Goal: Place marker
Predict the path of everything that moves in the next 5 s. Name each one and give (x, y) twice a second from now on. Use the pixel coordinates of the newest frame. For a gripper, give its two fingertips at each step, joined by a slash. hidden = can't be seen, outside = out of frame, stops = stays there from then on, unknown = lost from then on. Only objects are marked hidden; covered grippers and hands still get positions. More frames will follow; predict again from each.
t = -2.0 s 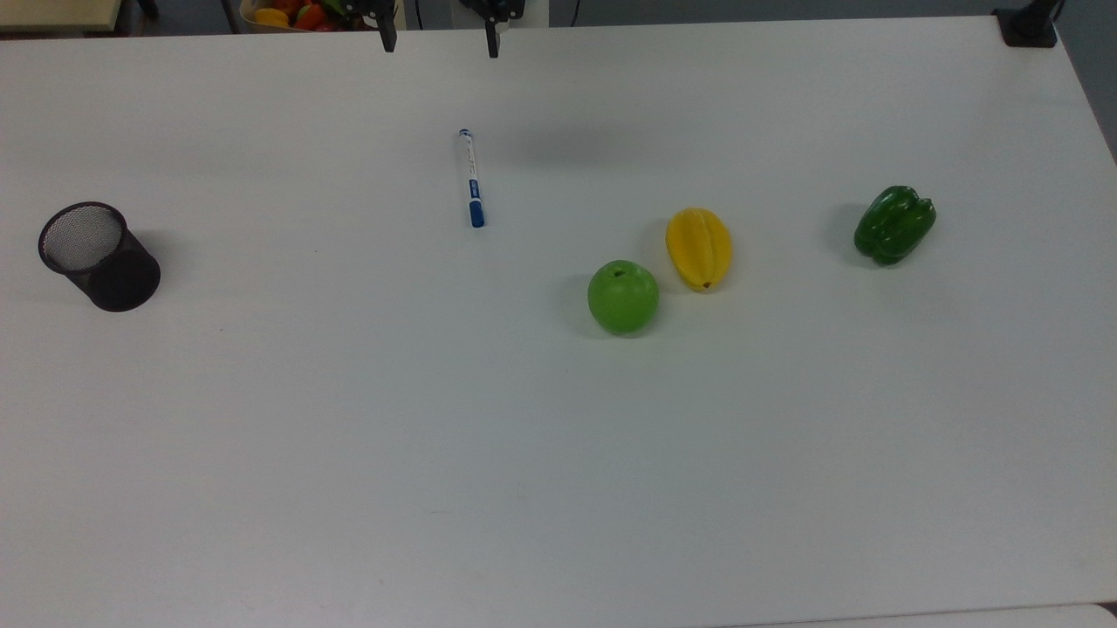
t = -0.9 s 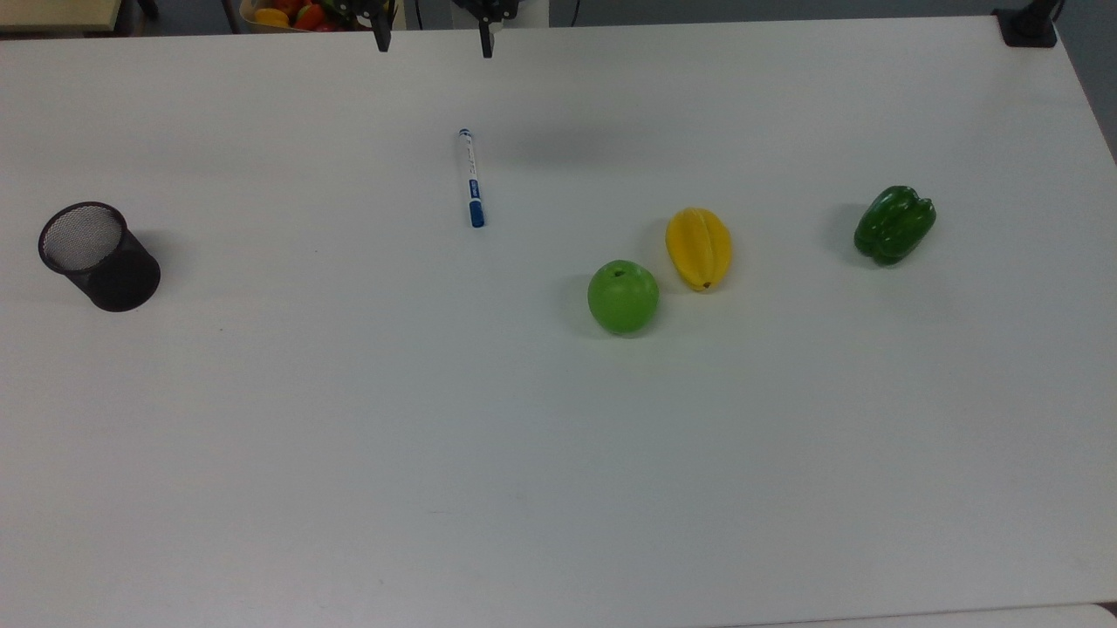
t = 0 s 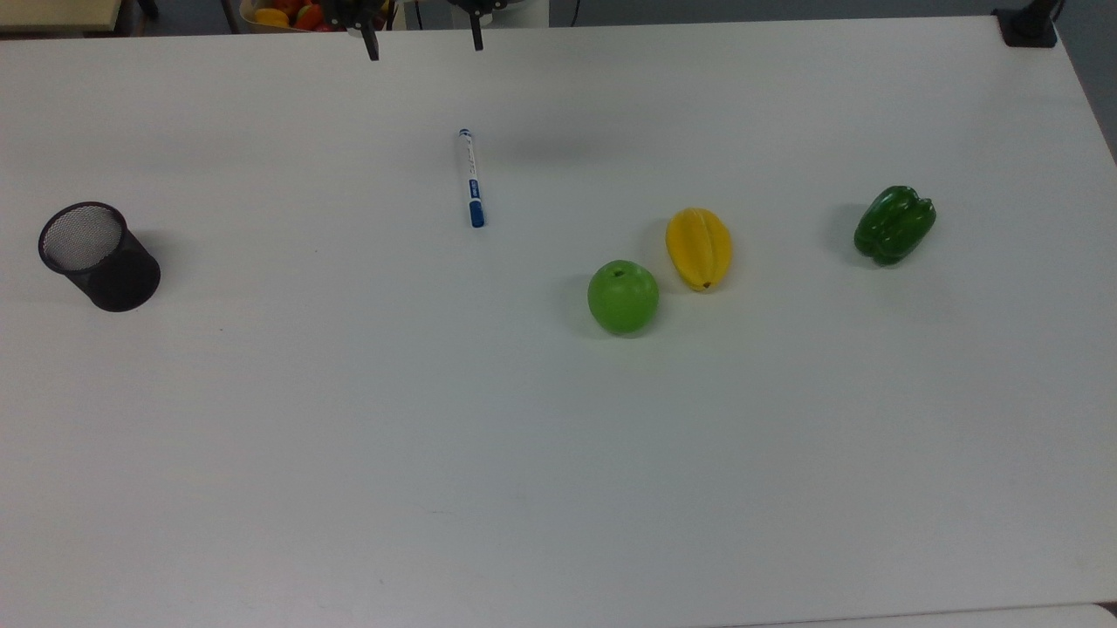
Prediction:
white marker with blue cap: (471, 178) (471, 178) (471, 178) (471, 178) (471, 178) (471, 178) (472, 178) (478, 178) (461, 161) (433, 114) (364, 62)
gripper: (379, 55)/(473, 45) (388, 52)/(479, 37) (406, 93)/(489, 77) (421, 131)/(497, 116) (427, 169)/(498, 157) (443, 188)/(507, 179) (461, 200)/(499, 194) (474, 200)/(485, 198) (459, 190)/(471, 188) (431, 138)/(446, 137) (352, 90)/(368, 89)

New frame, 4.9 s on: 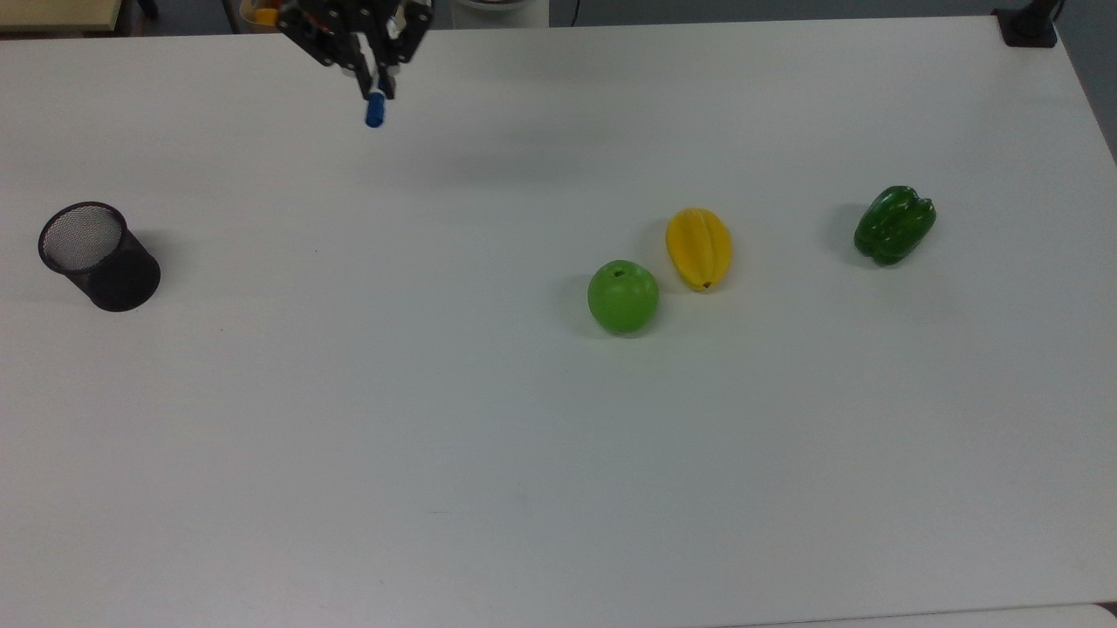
white marker with blue cap: (380, 68) (265, 64) (133, 103) (44, 156) (21, 203) (31, 231) (59, 254) (78, 254) stops
gripper: (370, 96)/(386, 95) (237, 68)/(254, 69) (88, 99)/(105, 104) (10, 169)/(25, 176) outside (1, 231)/(12, 240) (21, 244)/(35, 253) (9, 224)/(69, 265) outside/(67, 237) (79, 91)/(152, 119) (205, 3)/(284, 22)

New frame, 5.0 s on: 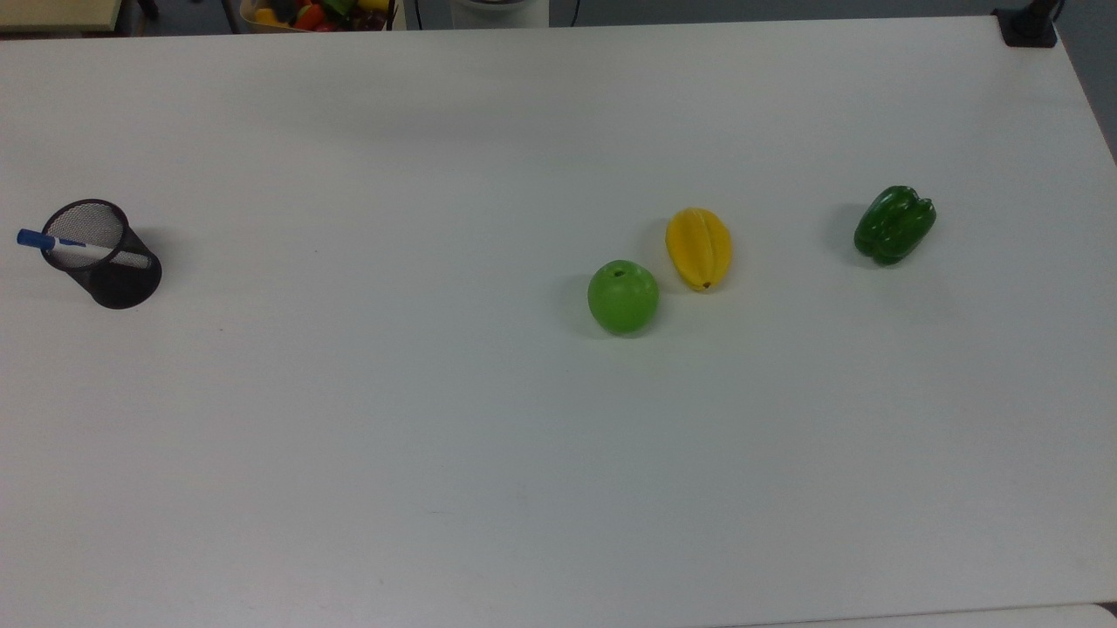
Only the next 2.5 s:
gripper: (210, 2)/(289, 21) (377, 17)/(470, 28) (411, 31)/(509, 27) (400, 37)/(496, 27) (373, 28)/(470, 20) (368, 8)/(466, 0)

